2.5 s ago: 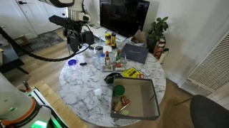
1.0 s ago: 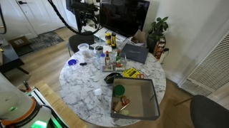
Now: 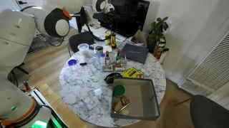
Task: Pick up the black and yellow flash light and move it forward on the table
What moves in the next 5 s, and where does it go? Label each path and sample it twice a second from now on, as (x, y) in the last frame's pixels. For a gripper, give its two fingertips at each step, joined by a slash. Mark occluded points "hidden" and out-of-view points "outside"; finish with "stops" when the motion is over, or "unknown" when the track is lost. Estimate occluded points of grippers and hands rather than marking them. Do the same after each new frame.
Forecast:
black and yellow flashlight: (114, 41) (114, 41) (114, 41) (114, 41) (114, 41) (114, 41) (114, 41) (114, 41) (114, 40) (113, 38) (112, 35)
gripper: (110, 28)/(103, 26) (114, 30)/(108, 28) (114, 29)/(108, 28) (114, 31)/(108, 29) (115, 34)/(109, 32) (115, 34)/(110, 32) (116, 35)/(110, 33) (116, 36)/(112, 34) (116, 35)/(112, 33) (116, 30)/(113, 29) (114, 27)/(110, 26)

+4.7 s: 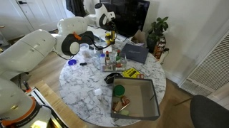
black and yellow flashlight: (113, 37) (111, 33) (110, 29) (107, 30) (103, 31) (102, 32) (99, 32) (96, 33) (96, 38) (95, 43) (94, 47)
gripper: (115, 30)/(111, 29) (114, 26)/(110, 24) (113, 23)/(108, 23) (110, 22)/(105, 22) (106, 23)/(101, 23) (106, 23)/(101, 23) (102, 23)/(98, 24) (98, 26)/(94, 26) (99, 32)/(96, 33) (98, 36)/(95, 37) (97, 40)/(94, 41)

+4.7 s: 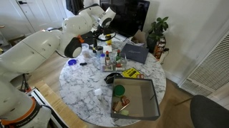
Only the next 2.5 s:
gripper: (97, 37)/(94, 38) (97, 41)/(94, 42) (97, 41)/(93, 42) (98, 34)/(94, 36) (103, 31)/(97, 32) (109, 32)/(101, 32)

